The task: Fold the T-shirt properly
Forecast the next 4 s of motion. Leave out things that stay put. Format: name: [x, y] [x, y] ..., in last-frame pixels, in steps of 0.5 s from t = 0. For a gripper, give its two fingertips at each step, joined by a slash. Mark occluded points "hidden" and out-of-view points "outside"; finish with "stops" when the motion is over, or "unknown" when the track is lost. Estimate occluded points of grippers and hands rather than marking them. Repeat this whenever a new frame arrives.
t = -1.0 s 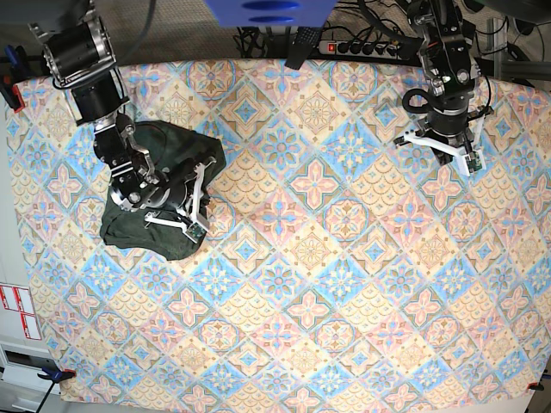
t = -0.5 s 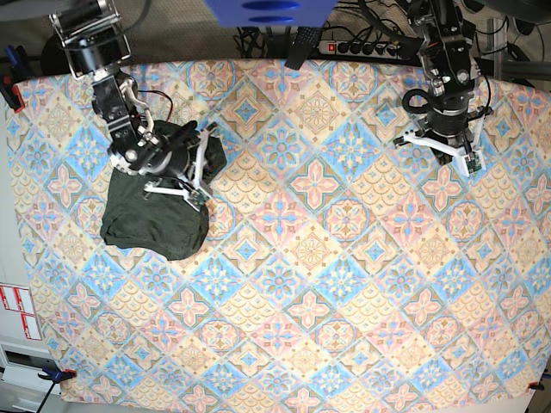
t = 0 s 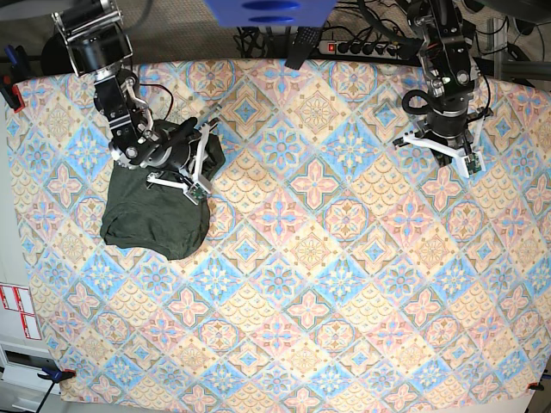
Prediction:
robot's left gripper: [435, 158]/[435, 158] [436, 157]/[435, 158] [437, 153]/[437, 153] [432, 98]/[431, 98] [397, 20]/[396, 20] outside outside outside [351, 16]/[350, 16]
robot's right gripper: [203, 151]/[202, 152] [197, 138]/[196, 139] [197, 143]/[197, 144] [156, 97]/[155, 97] [138, 36]/[137, 37] outside outside outside outside

